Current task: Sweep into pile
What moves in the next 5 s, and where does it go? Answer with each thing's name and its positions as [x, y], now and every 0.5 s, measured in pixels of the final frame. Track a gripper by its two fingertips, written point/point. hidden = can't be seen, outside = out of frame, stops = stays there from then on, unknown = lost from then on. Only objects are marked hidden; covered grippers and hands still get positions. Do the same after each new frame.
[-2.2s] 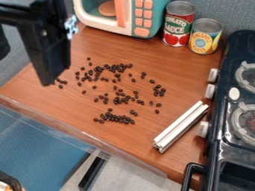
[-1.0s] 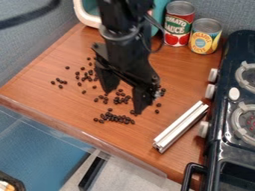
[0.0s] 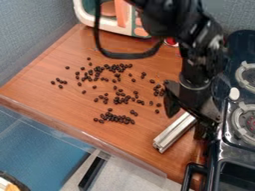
silver aluminum bar: [181, 126] [181, 126] [181, 126] [175, 123] [150, 110] [125, 96] [111, 78] [122, 72] [120, 95] [119, 110] [122, 115]
dark coffee beans: [114, 90] [114, 90] [114, 90] [114, 90] [111, 89] [108, 87] stops
black robot gripper: [169, 117]/[199, 139] [170, 122]/[193, 142] [168, 126]/[182, 140] [161, 123]/[173, 135] [138, 110]/[149, 121] [114, 96]/[124, 105] [100, 79]/[110, 87] [109, 74]/[120, 81] [106, 96]/[117, 105] [105, 110]/[115, 120] [108, 115]/[118, 126]

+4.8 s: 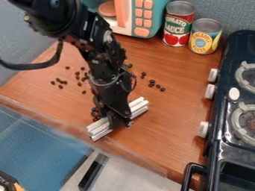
silver aluminum bar: [118, 119] [126, 113] [130, 117] [110, 110] [96, 97] [101, 91] [106, 88] [107, 103] [105, 103] [96, 93] [87, 83]
dark coffee beans: [107, 87] [107, 87] [107, 87] [106, 86] [104, 85] [104, 85] [104, 85] [104, 85] [104, 84] [98, 80] [93, 76]
black robot gripper: [104, 119]/[114, 129] [113, 113]/[123, 123] [116, 118]/[127, 128] [97, 111]/[107, 120] [82, 98]/[91, 107] [87, 92]/[96, 101] [92, 89]/[102, 98] [93, 104]/[103, 113] [92, 104]/[101, 113] [83, 94]/[92, 103] [74, 85]/[83, 93]

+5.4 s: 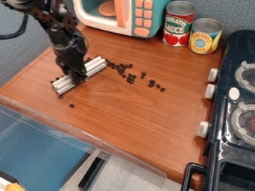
silver aluminum bar: [80, 75] [88, 69] [107, 76] [141, 101] [154, 107] [162, 100] [161, 83] [132, 70] [104, 70] [77, 69] [78, 70]
dark coffee beans: [89, 73] [89, 73] [89, 73] [89, 73] [89, 73] [89, 73] [88, 73] [84, 71] [77, 70] [68, 69] [65, 69]
black robot gripper: [67, 77]/[76, 85] [75, 70]/[85, 78] [94, 77]/[104, 85] [127, 102]/[138, 112] [141, 108]/[151, 117] [149, 102]/[161, 109] [151, 86]/[163, 92] [121, 73]/[134, 78] [92, 72]/[105, 78] [65, 72]/[77, 78] [67, 71]/[79, 77]

